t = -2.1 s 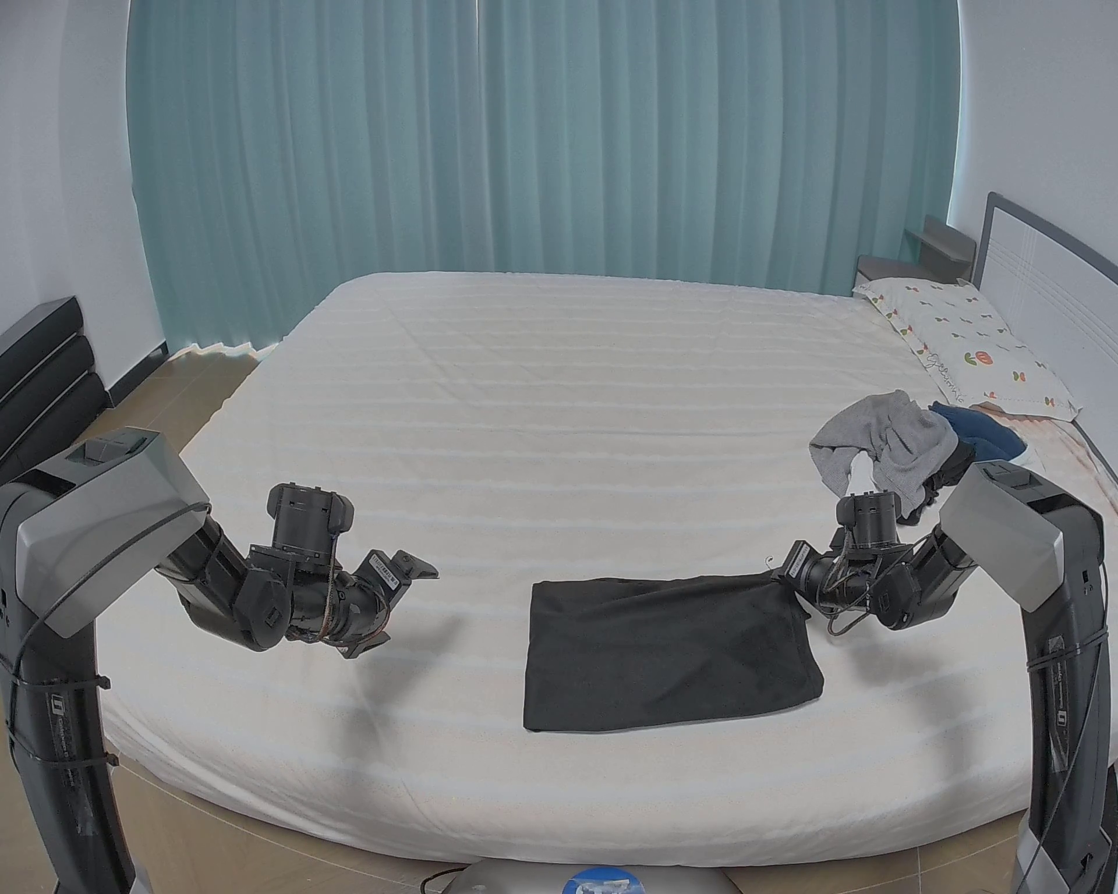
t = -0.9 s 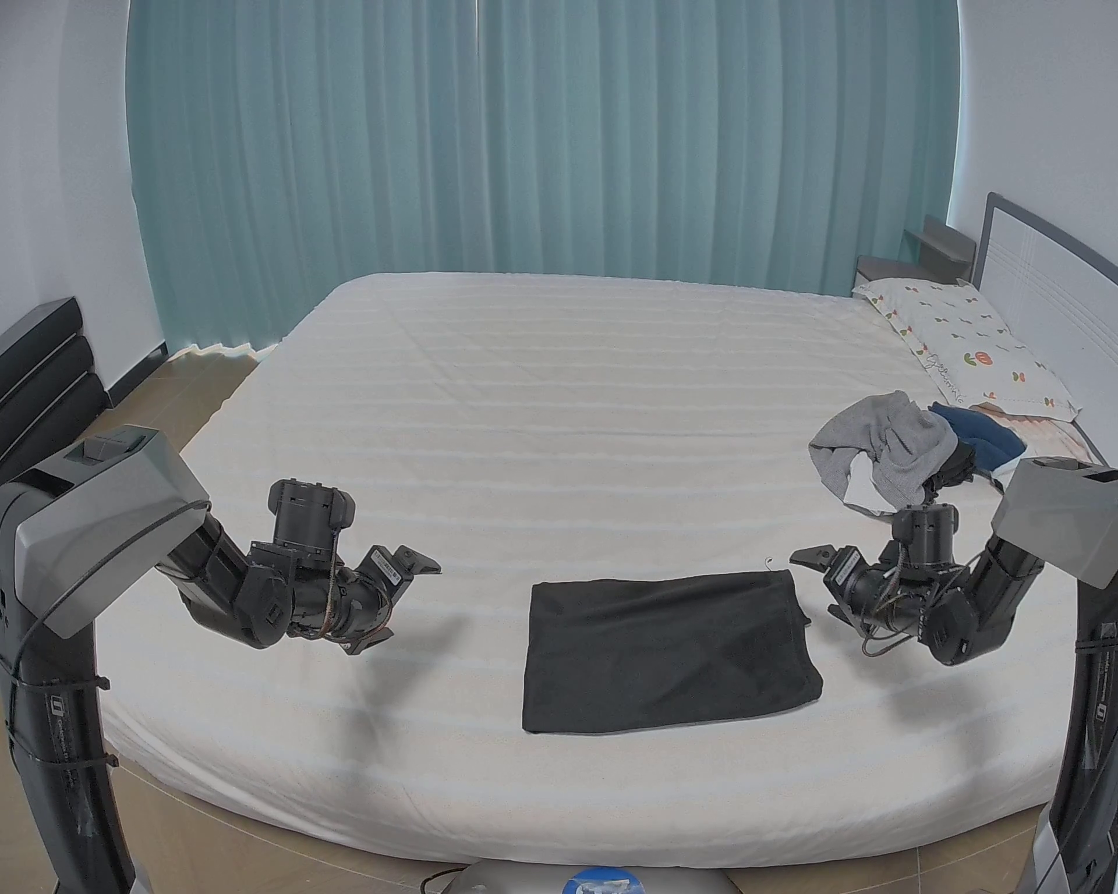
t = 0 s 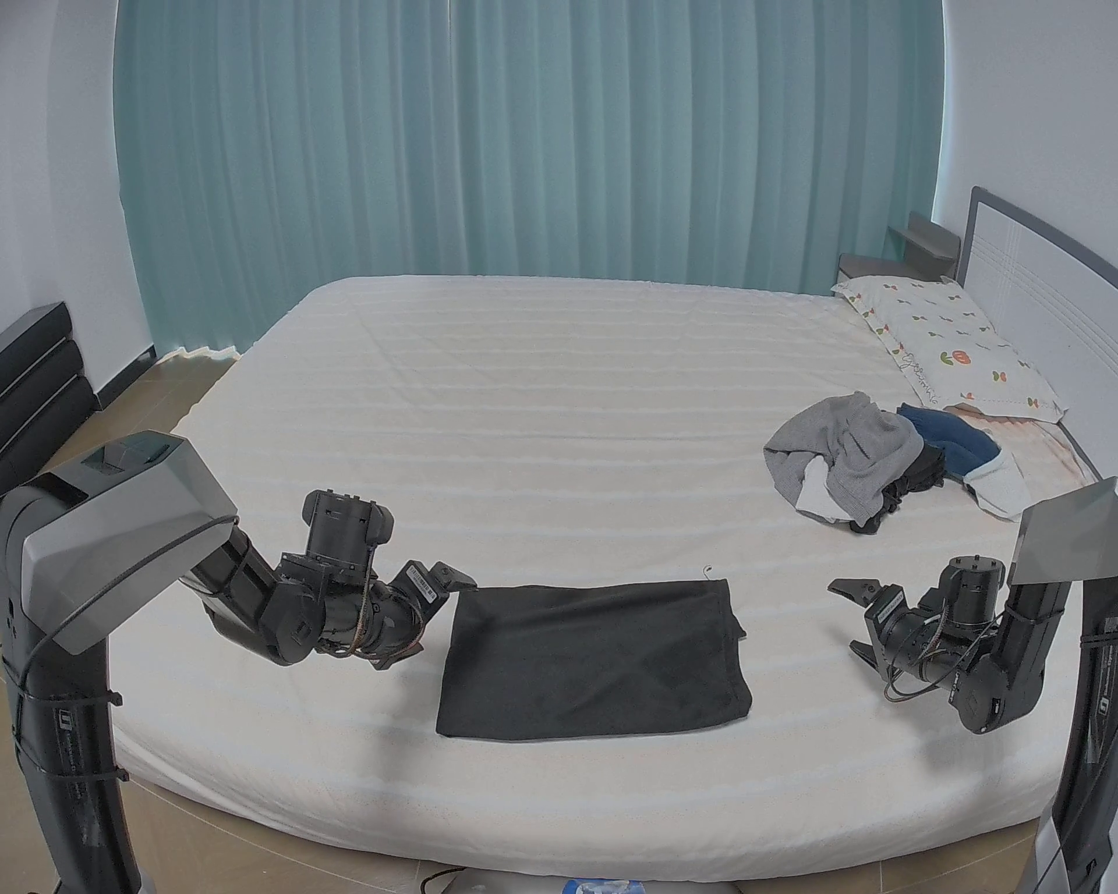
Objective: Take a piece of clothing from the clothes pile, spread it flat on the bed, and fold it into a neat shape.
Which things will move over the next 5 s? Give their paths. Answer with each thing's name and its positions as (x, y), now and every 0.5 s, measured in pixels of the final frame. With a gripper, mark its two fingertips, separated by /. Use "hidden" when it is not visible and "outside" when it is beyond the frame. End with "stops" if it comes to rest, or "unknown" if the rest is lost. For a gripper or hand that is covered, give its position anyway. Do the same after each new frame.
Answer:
black shorts: (592, 662) (592, 665) (592, 665) (592, 665) (592, 665) (592, 665) (592, 665) (601, 666) (610, 668) stops
robot's left gripper: (418, 644)/(469, 586) (419, 623)/(477, 579) (434, 655)/(497, 621) (437, 663)/(503, 635) (465, 657)/(485, 649) (472, 657)/(476, 655) stops
robot's right gripper: (835, 580)/(854, 637) (836, 582)/(854, 639) (834, 588)/(853, 644) (834, 588)/(853, 644) (834, 588)/(853, 644) (834, 588)/(853, 645) (828, 592)/(848, 648) (801, 598)/(825, 653) (780, 602)/(807, 656) (771, 605)/(799, 658) (769, 606)/(798, 659)

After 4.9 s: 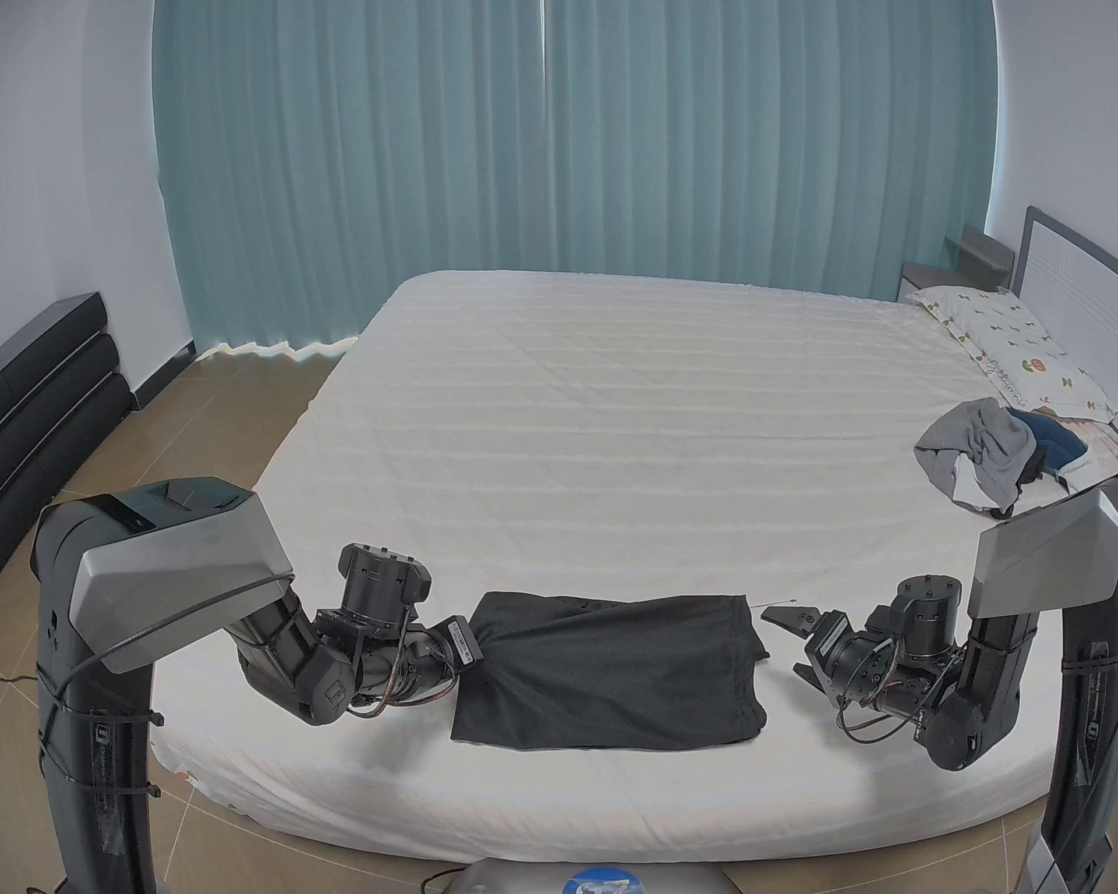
robot's left gripper: (469, 656)/(473, 654) (463, 666)/(482, 657) (432, 683)/(499, 649) (356, 606)/(424, 570) (218, 496)/(295, 455) (74, 490)/(149, 454) outside/(18, 583) outside outside (11, 725)/(86, 752) (50, 736)/(131, 786)
robot's right gripper: (769, 606)/(798, 659) (769, 606)/(798, 659) (775, 611)/(804, 664) (833, 597)/(867, 645) (936, 557)/(987, 573) (1011, 636)/(1061, 631) (1082, 723)/outside (1098, 747)/outside (1106, 707)/outside (1066, 735)/outside (1053, 748)/(1111, 711)

